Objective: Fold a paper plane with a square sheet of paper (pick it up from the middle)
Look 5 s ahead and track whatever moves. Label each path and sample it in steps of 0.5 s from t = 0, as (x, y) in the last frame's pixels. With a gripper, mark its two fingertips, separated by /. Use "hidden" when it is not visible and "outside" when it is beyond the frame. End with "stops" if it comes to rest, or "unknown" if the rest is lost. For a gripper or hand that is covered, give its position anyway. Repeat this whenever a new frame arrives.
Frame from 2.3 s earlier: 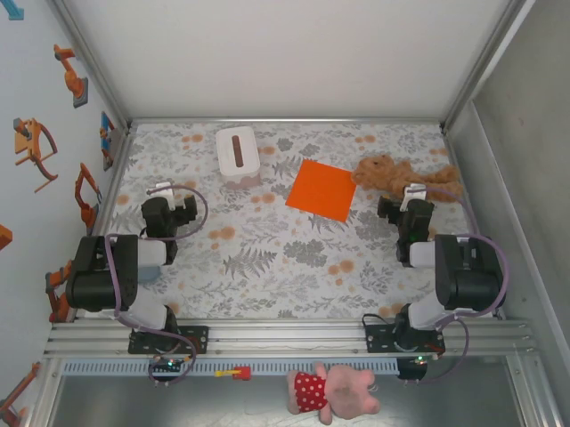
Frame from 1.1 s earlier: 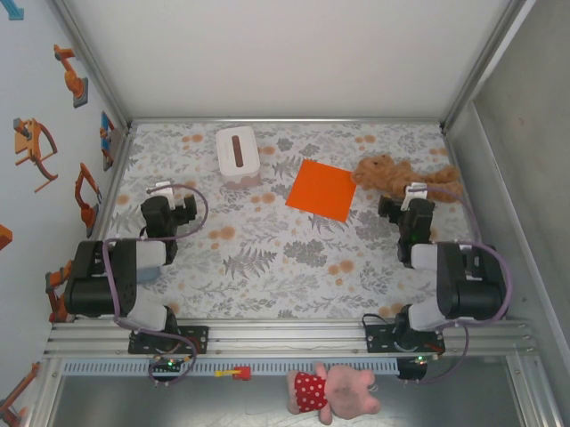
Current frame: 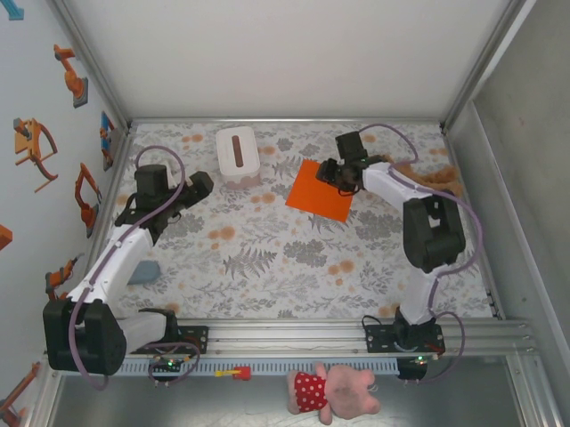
orange sheet of paper: (322, 190) (321, 191) (307, 215) (297, 236) (295, 245) (294, 254) (292, 252) (288, 250) (283, 247) (280, 246) (280, 234)
robot's left gripper: (183, 194)/(207, 182) (191, 200)/(214, 187) (196, 203)/(220, 189) (210, 218)/(228, 206) (251, 236)/(259, 232) (274, 247)/(277, 246) (276, 249)/(279, 248) (273, 249)/(282, 245) (274, 245)/(289, 238) (274, 245)/(287, 239) (278, 237)/(283, 234)
robot's right gripper: (321, 176)/(334, 181) (316, 182)/(328, 187) (307, 205)/(318, 209) (288, 248)/(299, 252) (308, 232)/(315, 235) (316, 249)/(321, 250) (313, 250)/(317, 251) (308, 248)/(312, 250) (298, 244)/(300, 245) (287, 243)/(289, 245) (297, 229)/(301, 232)

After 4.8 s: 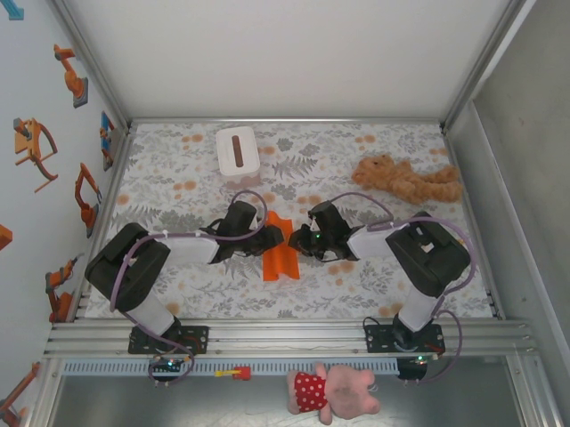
orange sheet of paper: (280, 246) (281, 216) (287, 199) (286, 199) (285, 200) (293, 201) (300, 201) (293, 225) (290, 231) stops
robot's left gripper: (276, 244)/(284, 240) (278, 213)/(282, 211) (282, 196)/(284, 193) (281, 197)/(283, 194) (280, 198)/(282, 196) (281, 200)/(284, 196) (262, 215)/(273, 205) (252, 225)/(266, 214) (262, 238)/(278, 229) (270, 240)/(284, 234) (275, 238)/(284, 234)
robot's right gripper: (288, 244)/(290, 245) (314, 199)/(324, 207) (301, 197)/(307, 203) (300, 194)/(302, 198) (300, 198)/(302, 199) (299, 200)/(299, 200) (309, 203)/(309, 203) (286, 207)/(286, 207) (288, 222)/(288, 222) (297, 230)/(297, 230) (298, 228)/(298, 228)

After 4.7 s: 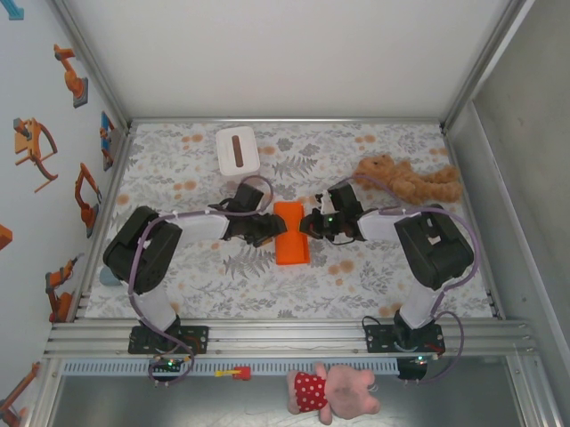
robot's left gripper: (273, 239)/(285, 233) (275, 238)/(283, 235) (275, 239)/(283, 236) (274, 240)/(284, 237) (274, 240)/(284, 237) (274, 241)/(284, 238) (274, 241)/(284, 238) (275, 237)/(285, 235) (280, 217)/(284, 215) (292, 230)/(292, 230) (290, 234)/(290, 234)
robot's right gripper: (298, 229)/(298, 229) (306, 226)/(309, 228) (320, 223)/(325, 224) (320, 224)/(324, 225) (315, 223)/(319, 225) (305, 228)/(306, 229) (297, 231)/(297, 231) stops

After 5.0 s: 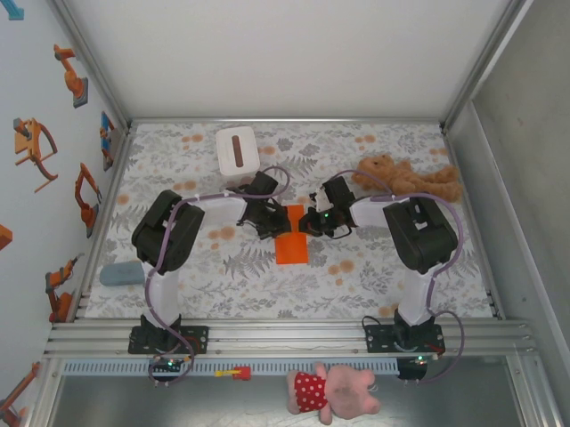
robot's left gripper: (290, 234)/(290, 234) (267, 238)/(267, 238) (287, 222)/(287, 222) (273, 227)/(273, 227) (283, 212)/(283, 212) (278, 217)/(278, 217) (275, 206)/(275, 206) (279, 208)/(279, 208) (272, 201)/(272, 201) (284, 236)/(284, 236) (268, 246)/(268, 246)

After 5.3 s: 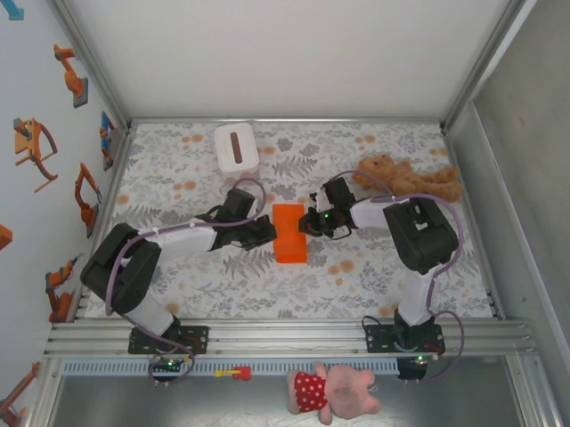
robot's left gripper: (277, 237)/(277, 237) (278, 252)/(278, 252) (277, 243)/(277, 243) (281, 257)/(281, 257) (268, 253)/(268, 253) (274, 224)/(282, 221) (283, 219)/(289, 217) (282, 224)/(288, 221) (282, 224)/(287, 221) (282, 224)/(287, 221) (285, 217)/(286, 217)
robot's right gripper: (299, 234)/(299, 234) (299, 234)/(299, 234) (299, 234)/(299, 234) (299, 234)/(299, 234) (299, 230)/(299, 230) (307, 213)/(319, 218) (317, 235)/(326, 241) (309, 248)/(317, 254) (306, 249)/(311, 254) (308, 249)/(308, 249) (311, 252)/(311, 252)

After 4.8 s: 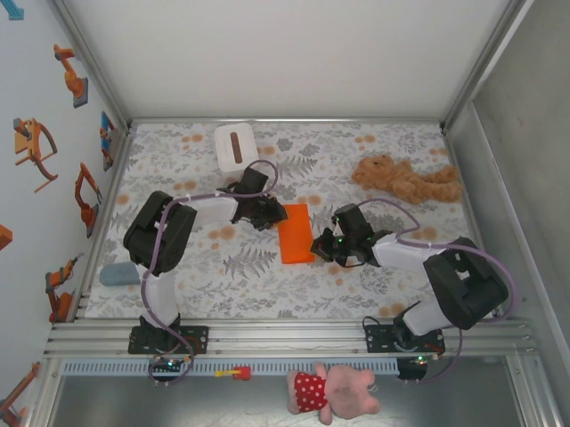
robot's left gripper: (284, 221)/(287, 220) (285, 221)/(285, 220) (285, 221)/(285, 221) (285, 221)/(285, 221) (285, 221)/(285, 221) (285, 221)/(285, 221) (285, 221)/(285, 221) (284, 221)/(285, 221) (268, 209)/(271, 207) (275, 221)/(275, 221) (288, 231)/(288, 231)
robot's right gripper: (310, 251)/(310, 251) (305, 246)/(305, 246) (291, 239)/(291, 239) (289, 238)/(290, 238) (289, 237)/(289, 237) (290, 237)/(290, 237) (290, 238)/(290, 238) (290, 238)/(290, 238) (285, 233)/(290, 237) (291, 238)/(291, 238) (291, 238)/(291, 238)

